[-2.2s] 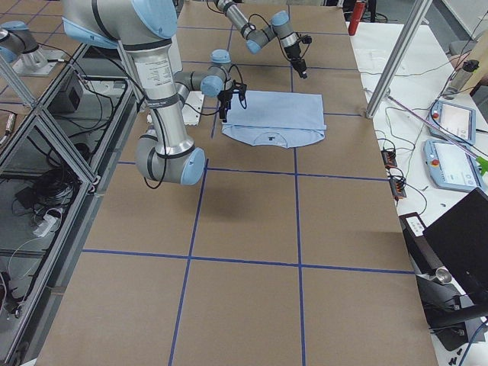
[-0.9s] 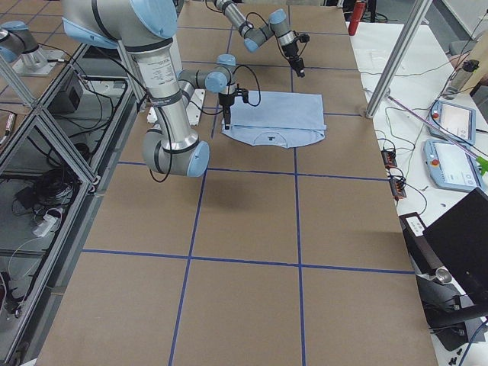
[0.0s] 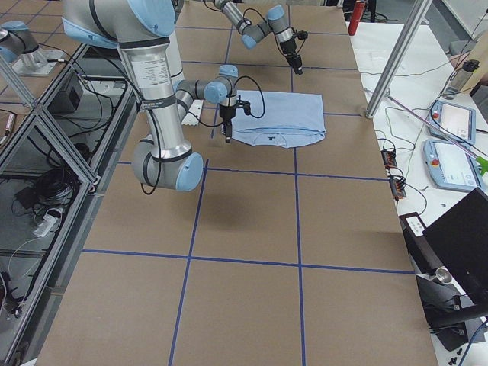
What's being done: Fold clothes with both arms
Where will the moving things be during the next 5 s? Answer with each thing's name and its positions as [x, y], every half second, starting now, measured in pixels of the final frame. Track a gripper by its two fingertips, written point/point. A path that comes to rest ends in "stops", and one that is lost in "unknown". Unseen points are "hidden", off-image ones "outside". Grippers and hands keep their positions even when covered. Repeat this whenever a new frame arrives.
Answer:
robot's left gripper: [298, 75]/[301, 75] [297, 72]/[300, 72] [292, 69]/[295, 69] [292, 68]/[295, 68] [292, 68]/[295, 68] [292, 67]/[295, 68] [292, 67]/[295, 68] [292, 68]/[295, 68] [291, 67]/[294, 68] [267, 71]/[271, 71] [239, 83]/[243, 84]
robot's right gripper: [225, 133]/[228, 143] [235, 124]/[236, 134] [242, 115]/[236, 126] [244, 115]/[232, 125] [244, 116]/[230, 125] [237, 121]/[224, 129] [234, 125]/[222, 132] [230, 128]/[225, 131] [228, 127]/[227, 127] stops

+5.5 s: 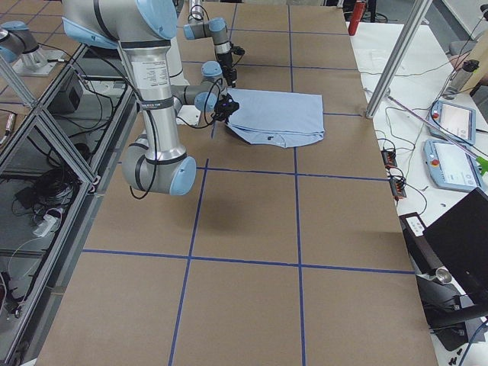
light blue shirt: [275, 117] [275, 117] [275, 117] [274, 115] [271, 112] [267, 109] [270, 108] [274, 108] [278, 108] [281, 109] [283, 110]
robot's left gripper: [231, 87]/[235, 88] [227, 89]/[231, 90] [226, 90]/[228, 91] [227, 88]/[227, 88] [215, 75]/[215, 75] [225, 63]/[225, 63] [248, 61]/[248, 61] [262, 64]/[262, 64] [278, 70]/[278, 70] [303, 75]/[303, 75] [306, 69]/[313, 71]
robot's right gripper: [227, 123]/[227, 123] [227, 123]/[227, 123] [227, 123]/[227, 123] [227, 123]/[226, 124] [224, 117]/[224, 118] [235, 104]/[234, 105] [261, 100]/[260, 100] [276, 102]/[275, 103] [289, 105]/[288, 105] [313, 114]/[310, 118] [332, 117]/[323, 131]

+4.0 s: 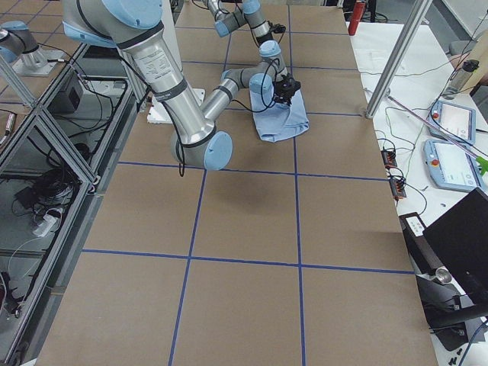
robot's left gripper: [279, 71]/[279, 71] [304, 75]/[304, 75] [306, 68]/[313, 70] [304, 48]/[306, 52] [297, 11]/[295, 16] outside/[278, 4] outside outside outside outside outside
robot's right gripper: [290, 105]/[289, 106] [315, 114]/[310, 118] [333, 118]/[323, 132] [341, 145]/[333, 163] [323, 201]/[322, 224] [266, 223]/[263, 248] [243, 227]/[238, 253] [228, 220]/[222, 245] [234, 208]/[230, 233] [247, 201]/[241, 226] [248, 204]/[242, 230]

